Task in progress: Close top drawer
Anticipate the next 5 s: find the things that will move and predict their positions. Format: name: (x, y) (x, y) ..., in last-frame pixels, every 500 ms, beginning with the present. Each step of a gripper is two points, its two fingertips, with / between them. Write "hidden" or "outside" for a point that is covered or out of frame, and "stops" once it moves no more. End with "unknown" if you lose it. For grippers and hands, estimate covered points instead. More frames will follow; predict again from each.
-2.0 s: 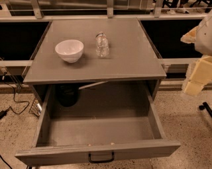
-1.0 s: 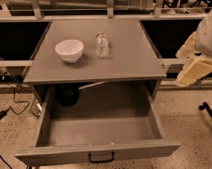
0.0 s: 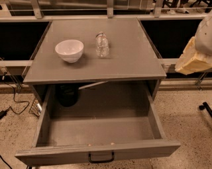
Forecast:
robot gripper with yellow fingers: (176, 67)/(177, 70) (177, 74)/(177, 78) (181, 87)/(181, 91) (186, 103)/(186, 107) (187, 115)/(188, 118) (196, 126)/(197, 130) (204, 152)/(205, 156) (191, 168)/(192, 168) (171, 167)/(169, 168) (169, 167)/(167, 168) (162, 168)/(162, 168)

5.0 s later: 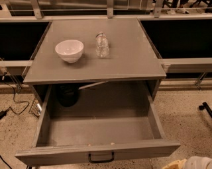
gray drawer with black handle: (98, 121) (98, 121) (98, 121) (98, 121) (98, 121) (98, 120) (98, 120) (98, 120) (98, 119) (98, 104) (98, 104)
robot gripper with yellow fingers: (162, 168)/(162, 168) (153, 165)/(152, 167) (143, 162)/(142, 166) (138, 159)/(138, 163) (134, 157)/(134, 161) (132, 155)/(132, 159) (132, 154)/(131, 158) (132, 153)/(131, 161) (132, 151)/(130, 168) (139, 131)/(132, 168) (136, 135)/(130, 166)

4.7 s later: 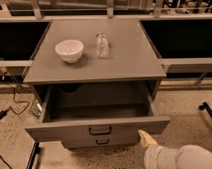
gray drawer with black handle: (98, 104) (98, 104) (98, 104) (98, 104) (98, 104) (98, 101) (98, 100) (98, 100) (98, 99) (98, 96) (98, 93)
robot gripper with yellow fingers: (139, 131)/(132, 168) (134, 136)/(129, 165) (129, 138)/(126, 152) (125, 136)/(124, 139) (124, 131)/(123, 134) (121, 126)/(120, 130) (120, 125)/(119, 128) (120, 124)/(119, 130) (121, 122)/(117, 137) (124, 118)/(117, 140) (127, 114)/(118, 143)

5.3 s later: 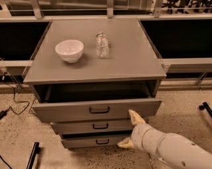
gray drawer with black handle: (98, 90) (98, 90) (98, 90) (98, 90) (98, 87) (98, 85) stops
robot gripper with yellow fingers: (130, 111)/(118, 145) (125, 118)/(120, 133) (123, 120)/(121, 125) (121, 116)/(120, 119) (118, 108)/(117, 112) (116, 104)/(115, 107) (118, 105)/(117, 108) (119, 109)/(118, 112) (120, 113)/(119, 117) stops

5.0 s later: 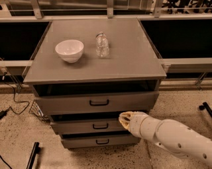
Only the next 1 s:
robot gripper with yellow fingers: (120, 115)/(119, 118) (123, 110)/(119, 123) (130, 97)/(117, 139)

